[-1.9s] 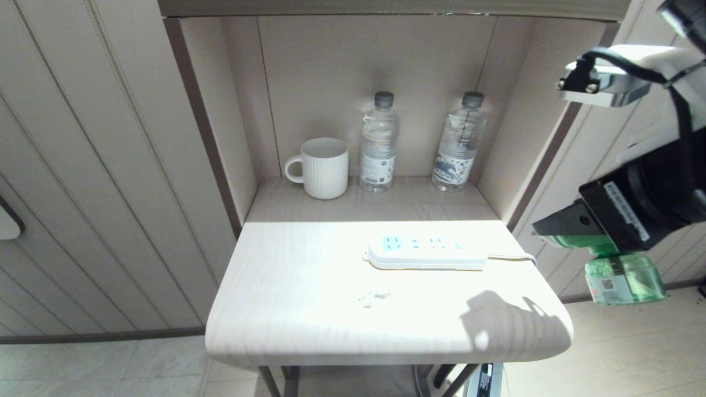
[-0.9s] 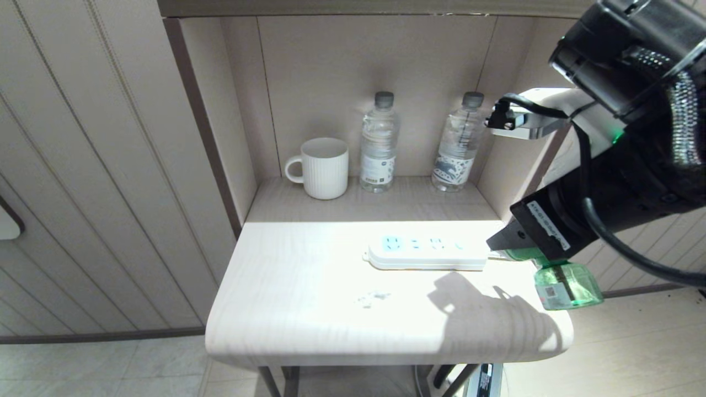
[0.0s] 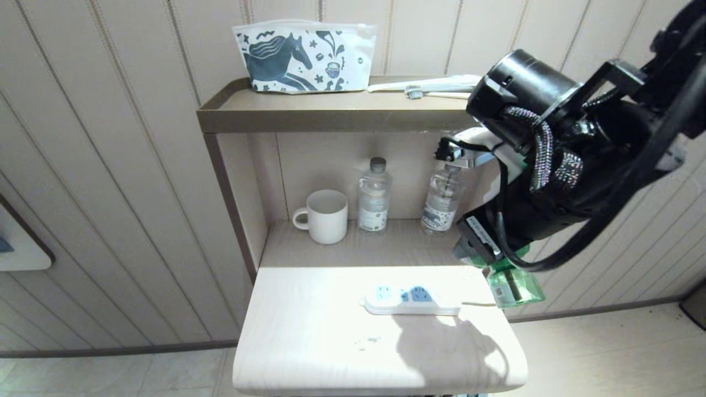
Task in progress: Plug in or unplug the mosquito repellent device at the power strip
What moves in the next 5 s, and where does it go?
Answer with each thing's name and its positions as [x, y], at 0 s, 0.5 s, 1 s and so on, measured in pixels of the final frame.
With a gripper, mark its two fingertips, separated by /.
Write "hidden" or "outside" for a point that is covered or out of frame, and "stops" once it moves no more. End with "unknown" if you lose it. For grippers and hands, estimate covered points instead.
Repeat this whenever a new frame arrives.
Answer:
green mosquito repellent device: [503, 272] [487, 278] [470, 282] [454, 292] [450, 300] [442, 302] [439, 301] [438, 300] [435, 301] stops
robot's right gripper: [458, 257]/[489, 238] [450, 270]/[477, 252] [432, 280]/[451, 258] [419, 292]/[435, 269] [416, 301]/[431, 278] [412, 303]/[425, 281] [409, 301]/[422, 279] [408, 299]/[421, 277] [406, 303]/[419, 280] stops

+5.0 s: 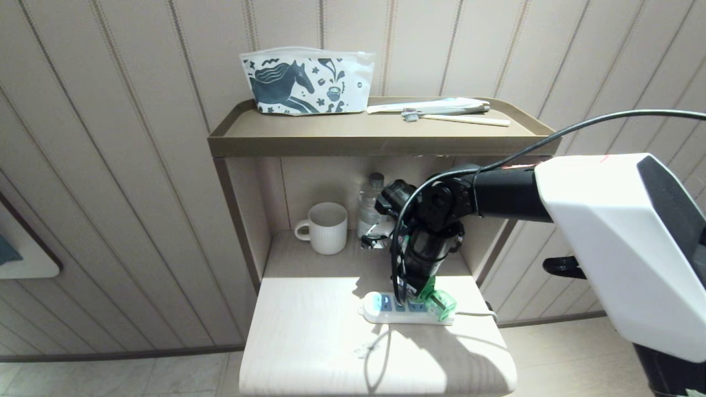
robot's right gripper: [401, 301]/[415, 280] [398, 303]/[419, 271] [396, 296]/[421, 259] [407, 294]/[434, 252] [449, 288]/[464, 257] [527, 280]/[529, 279] [629, 310]/[632, 309] outside outside outside outside

